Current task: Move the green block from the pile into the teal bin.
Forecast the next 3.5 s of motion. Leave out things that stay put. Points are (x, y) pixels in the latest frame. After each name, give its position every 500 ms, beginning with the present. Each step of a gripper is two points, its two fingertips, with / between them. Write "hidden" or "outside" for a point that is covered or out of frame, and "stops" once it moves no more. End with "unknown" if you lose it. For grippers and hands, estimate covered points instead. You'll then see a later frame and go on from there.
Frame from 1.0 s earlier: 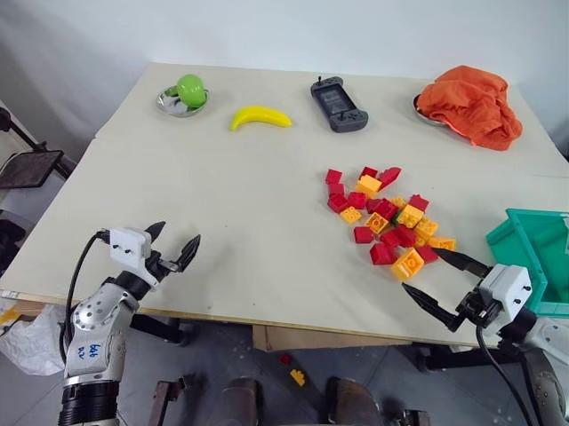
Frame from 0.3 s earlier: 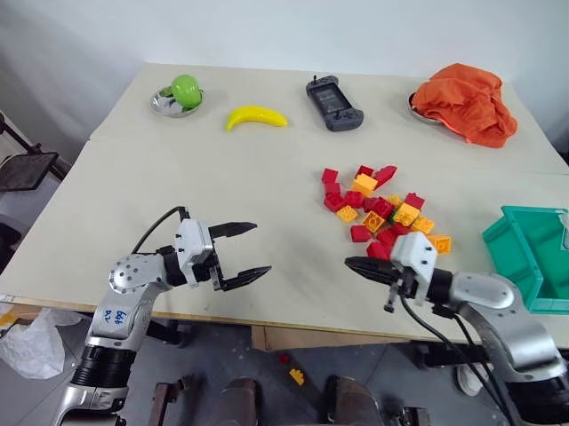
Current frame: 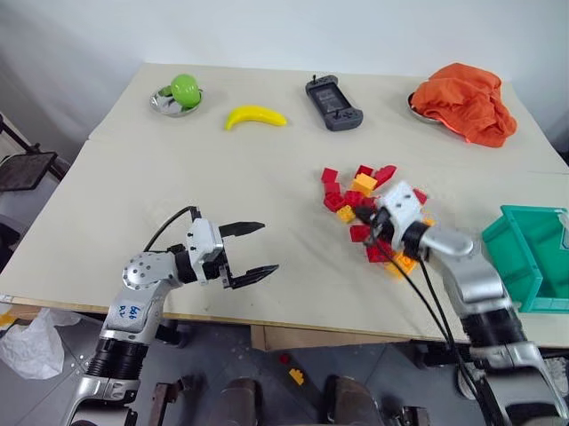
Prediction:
green block: hidden (410, 214) (398, 220) (394, 215) (394, 212) (391, 209) (404, 185) (560, 233)
red block: (418, 198) hidden (458, 203) hidden hidden hidden hidden (458, 203)
left gripper: (265, 225)/(279, 265) (266, 225)/(281, 264) (267, 227)/(281, 266) (264, 227)/(278, 266) (261, 226)/(275, 265) (262, 224)/(275, 264) (277, 219)/(292, 262) (333, 230)/(339, 276)
right gripper: (355, 208)/(354, 211) (417, 195)/(417, 201) (405, 241)/(404, 244) (418, 227)/(407, 241) (416, 207)/(393, 234) (395, 194)/(378, 217) (409, 177)/(391, 196) (553, 231)/(548, 239)

